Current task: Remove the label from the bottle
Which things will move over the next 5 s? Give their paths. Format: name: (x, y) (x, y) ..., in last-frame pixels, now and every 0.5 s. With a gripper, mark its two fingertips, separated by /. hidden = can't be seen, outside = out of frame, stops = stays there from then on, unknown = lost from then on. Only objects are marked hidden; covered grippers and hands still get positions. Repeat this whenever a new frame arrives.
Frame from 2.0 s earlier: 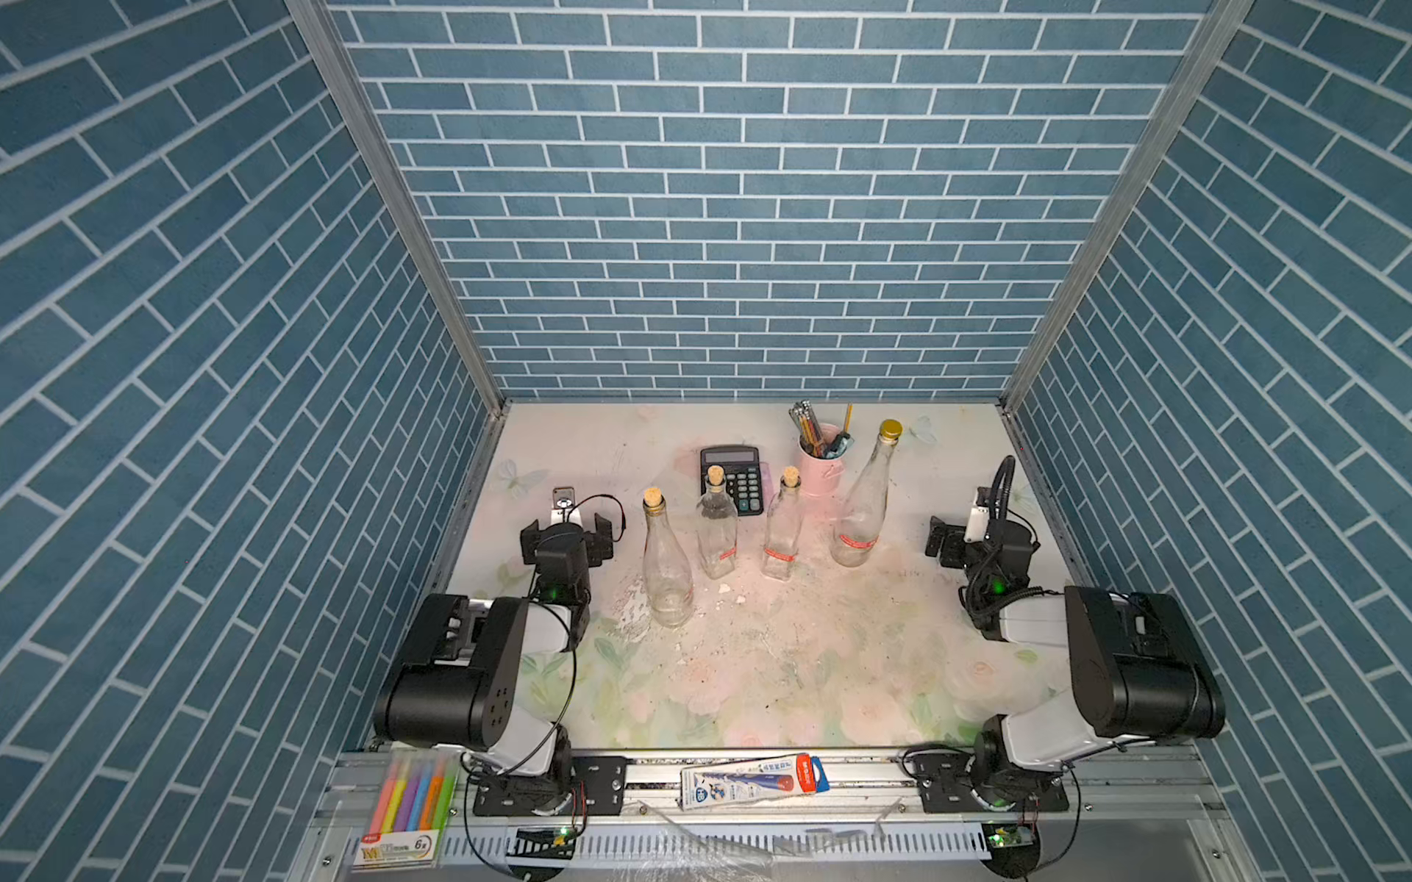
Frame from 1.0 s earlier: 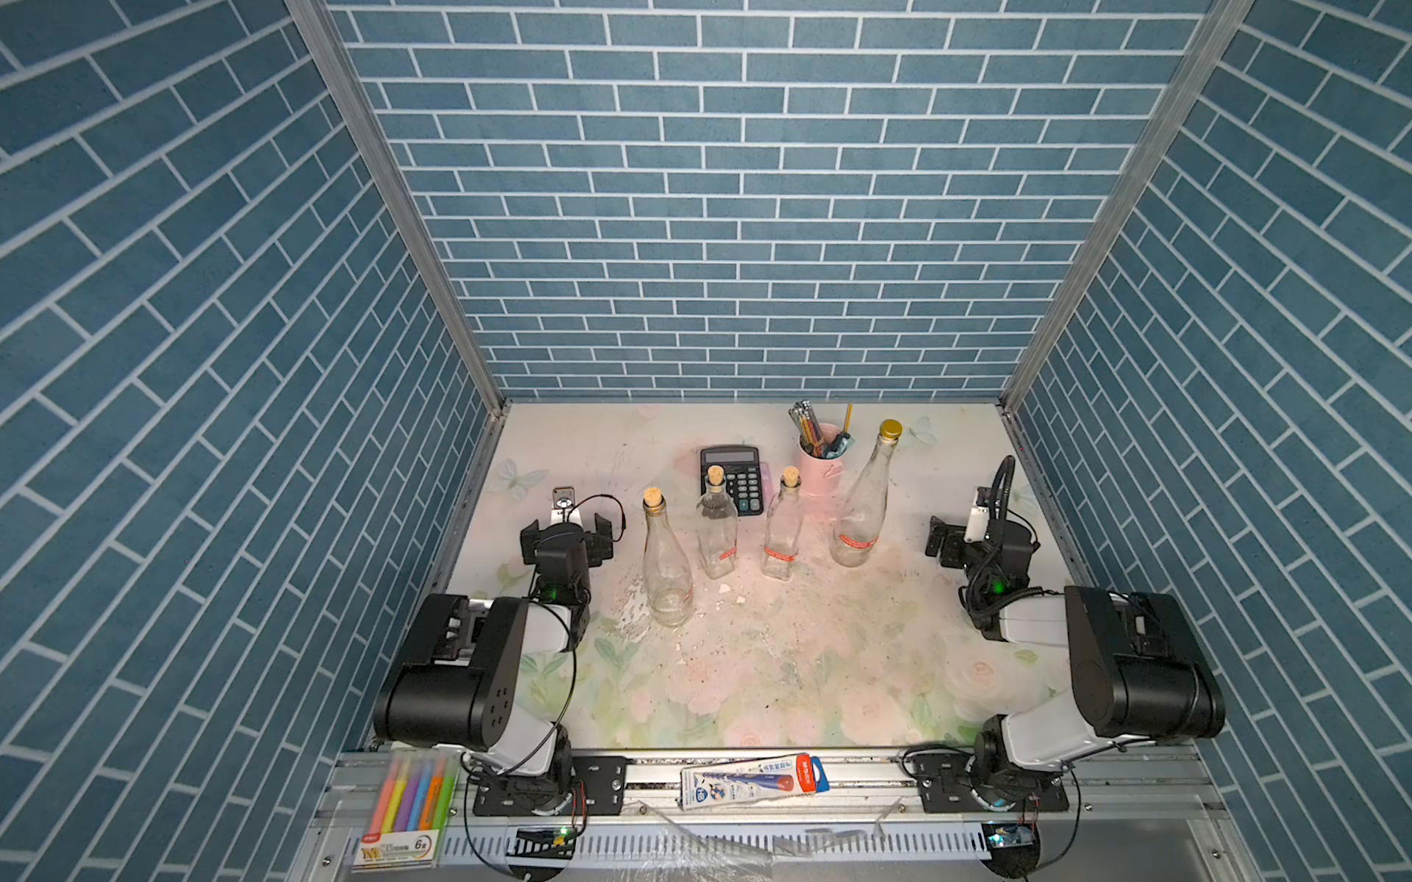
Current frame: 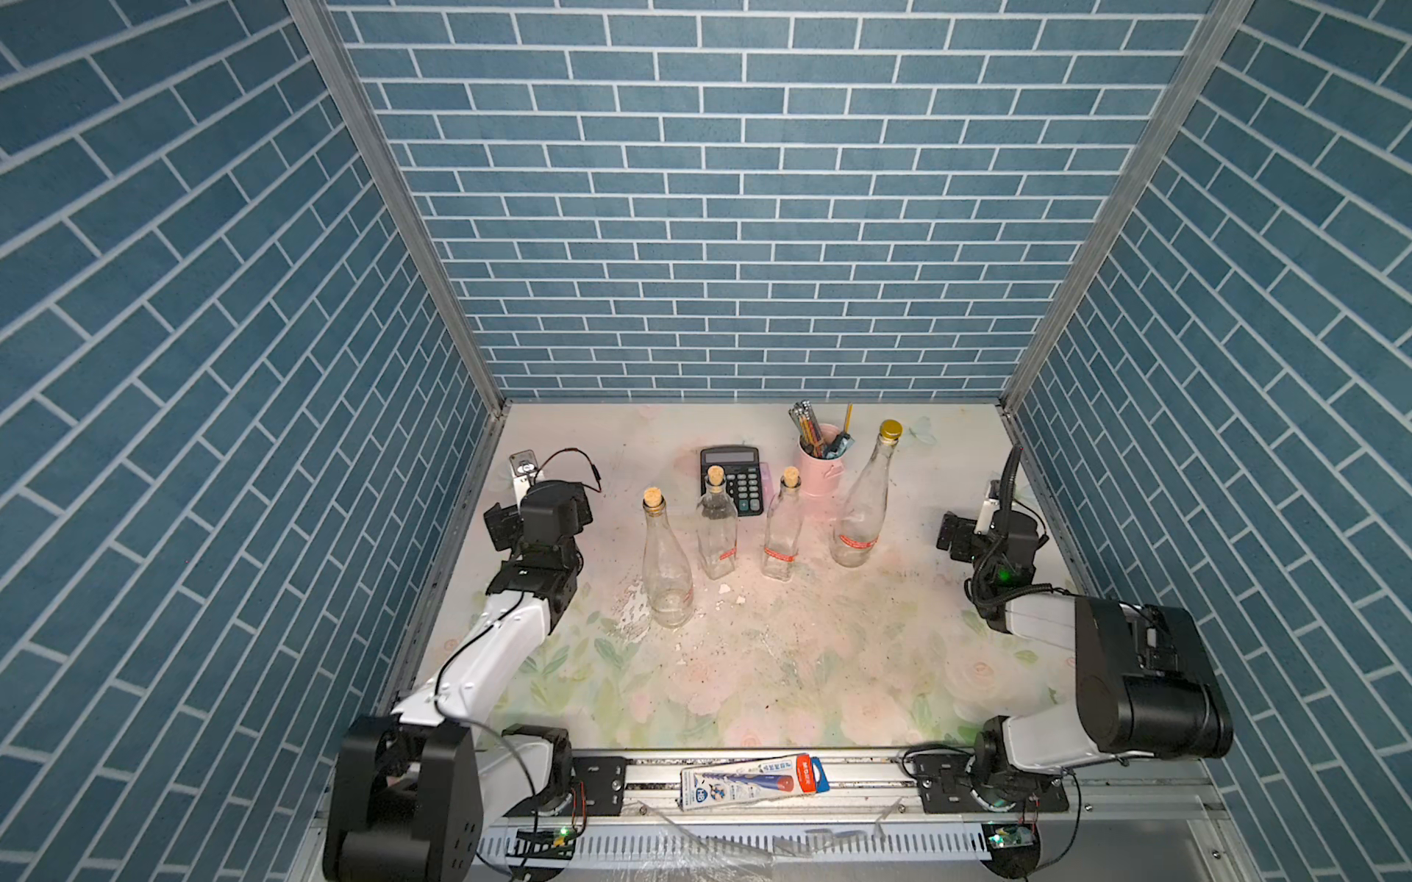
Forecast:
clear glass bottle with cork: (666, 567) (666, 567) (666, 567) (666, 567) (666, 567) (666, 567) (659, 568) (623, 572) (581, 574) (580, 576) (606, 576)
small red label: (675, 589) (675, 589) (675, 589) (675, 589) (675, 589) (675, 589) (669, 590) (638, 595) (606, 601) (611, 601) (641, 596)
robot's left gripper: (503, 507)/(562, 489) (514, 498)/(585, 494) (586, 520)/(644, 547) (611, 508)/(664, 538) (632, 484)/(675, 508) (653, 494)/(693, 518) (660, 506)/(675, 515) (620, 507)/(640, 516) (555, 494)/(579, 497) (560, 502)/(583, 504) (578, 500)/(599, 504)
robot's right gripper: (948, 518)/(1002, 527) (985, 469)/(1046, 486) (991, 490)/(1057, 506) (936, 520)/(991, 513) (879, 542)/(917, 508) (812, 538)/(839, 498) (789, 540)/(811, 498) (715, 568)/(736, 521) (656, 577)/(682, 537) (634, 606)/(656, 558) (630, 610)/(654, 559)

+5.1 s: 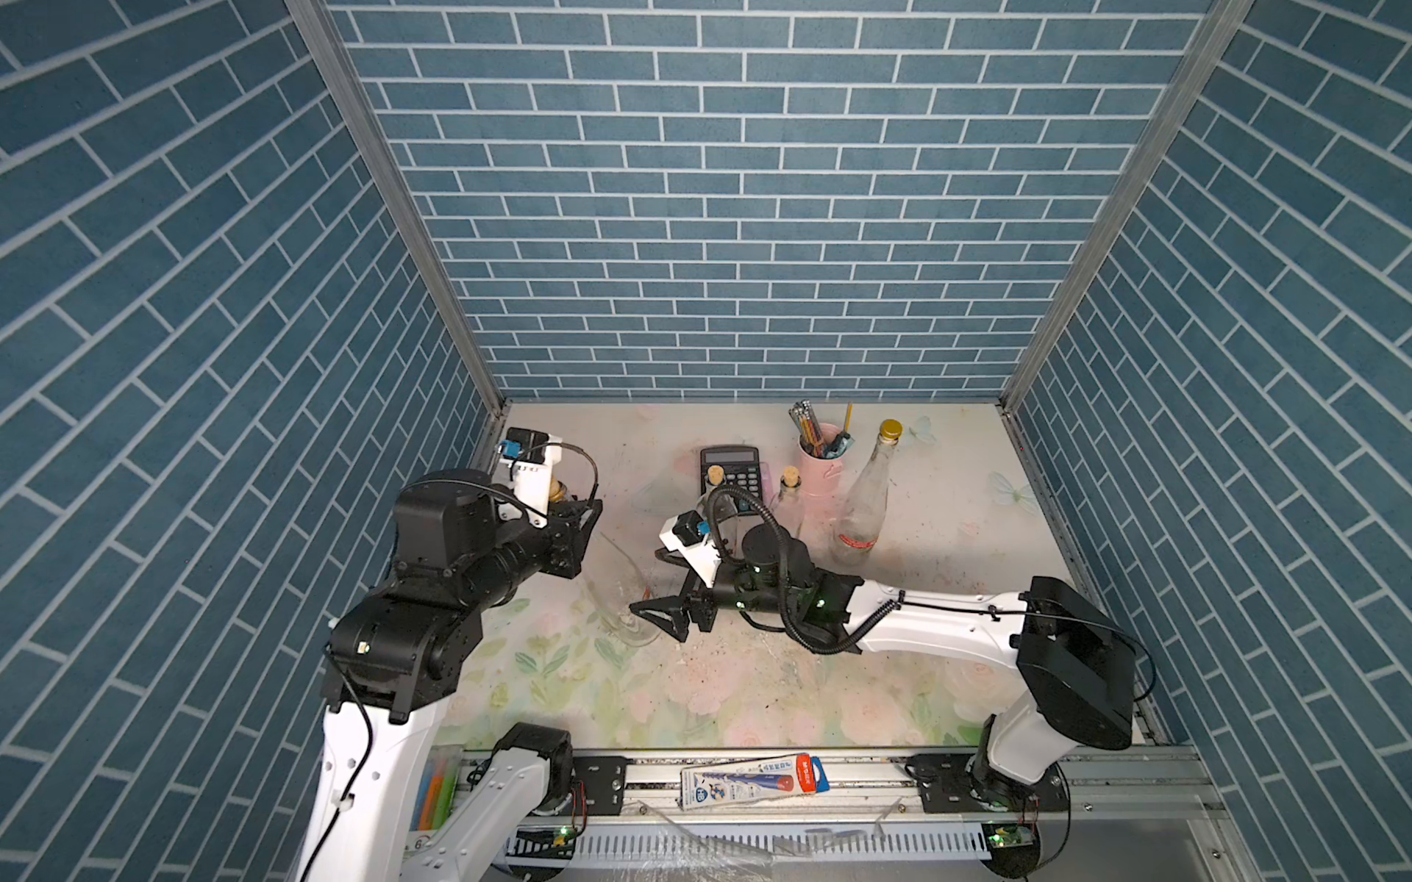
robot's right gripper: (630, 609)/(654, 559) (640, 613)/(666, 565) (643, 610)/(670, 562) (641, 617)/(666, 568) (621, 607)/(649, 558) (616, 603)/(641, 561) (621, 595)/(639, 566) (624, 591)/(636, 571) (623, 593)/(632, 579) (627, 593)/(630, 587) (630, 594)/(630, 593)

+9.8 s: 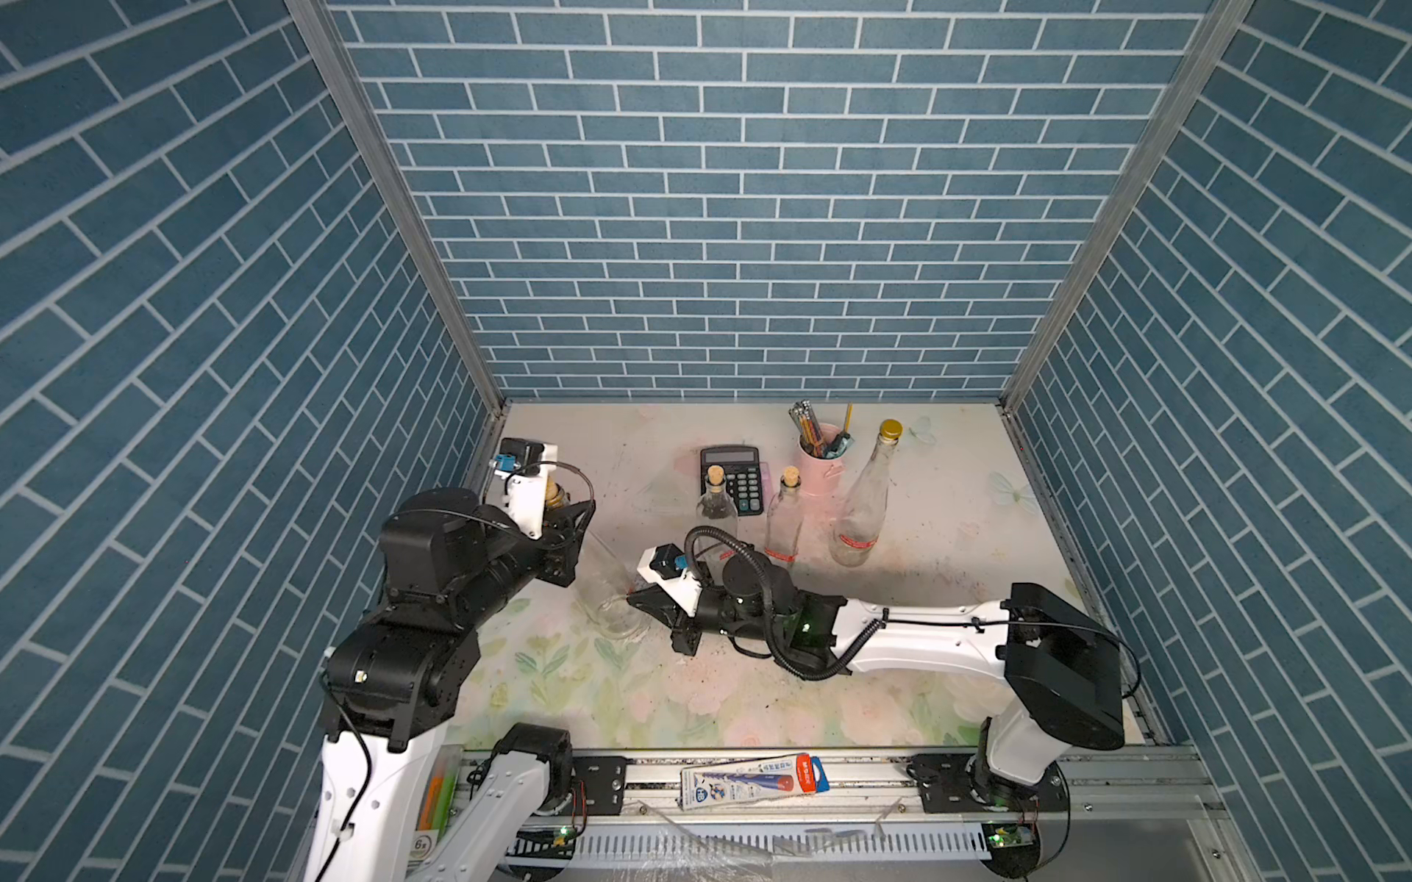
robot's right gripper: (628, 603)/(628, 602) (628, 602)/(628, 601) (631, 600)/(631, 599) (634, 602)/(635, 601) (638, 609)/(639, 608) (647, 616)/(648, 615) (643, 631)/(653, 604) (626, 621)/(641, 586) (625, 617)/(637, 589) (626, 610)/(633, 592) (630, 603)/(630, 602)

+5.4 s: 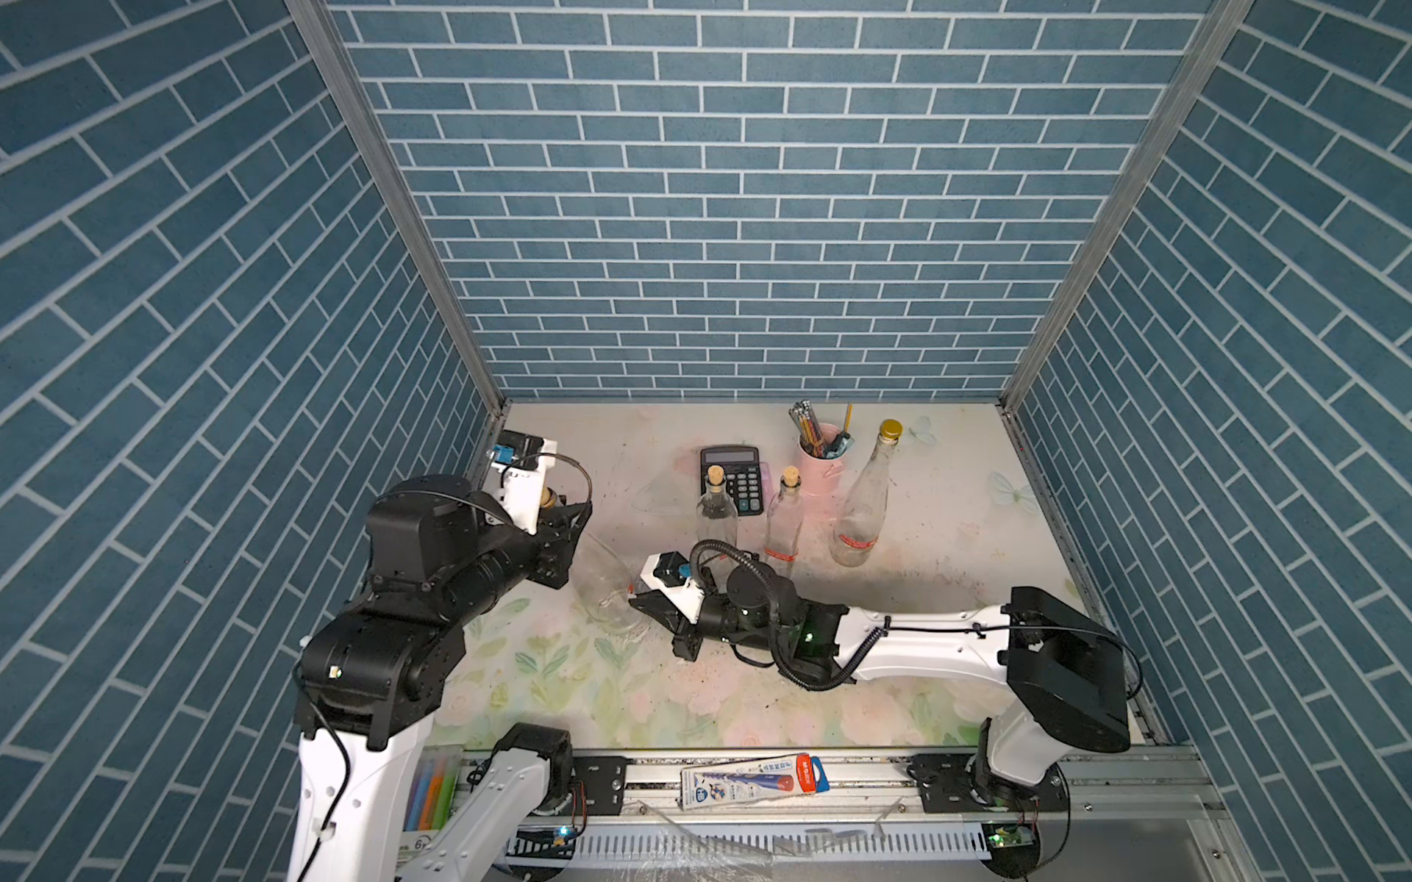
robot's right gripper: (630, 603)/(631, 602) (634, 607)/(634, 606) (644, 609)/(644, 608) (639, 624)/(645, 607) (628, 625)/(636, 602) (626, 627)/(633, 608) (627, 617)/(628, 614) (623, 630)/(629, 609) (618, 624)/(623, 609) (616, 612)/(618, 604) (616, 609)/(617, 607)

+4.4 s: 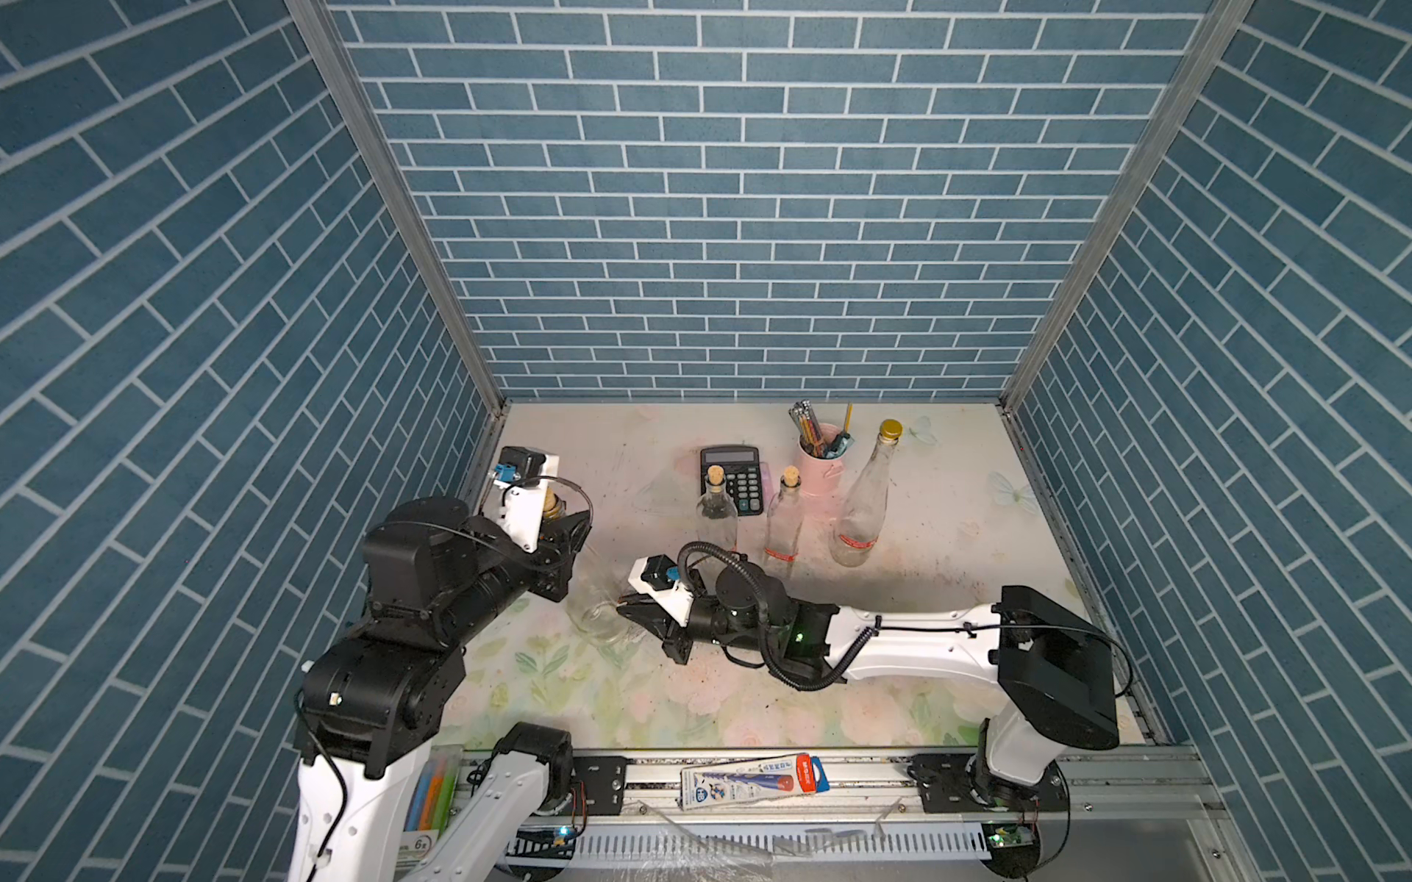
clear glass bottle with cork: (591, 582) (593, 582) (599, 584) (608, 589) (614, 591) (620, 591) (624, 590) (629, 589) (634, 589) stops
small red label: (620, 604) (620, 603) (624, 604) (634, 609) (642, 612) (649, 614) (655, 614) (660, 611) (667, 611) stops
robot's left gripper: (570, 505)/(593, 513) (568, 504)/(590, 512) (580, 507)/(601, 517) (594, 514)/(614, 526) (608, 519)/(626, 533) (618, 524)/(635, 539) (623, 524)/(640, 540) (629, 526)/(644, 542) (633, 528)/(649, 545) stops
robot's right gripper: (617, 613)/(621, 604) (616, 609)/(617, 608) (622, 607)/(622, 606) (637, 609)/(637, 608) (646, 612)/(646, 611) (653, 615)/(654, 614) (660, 614)/(661, 613) (666, 612)/(667, 611) (672, 612)/(673, 611) stops

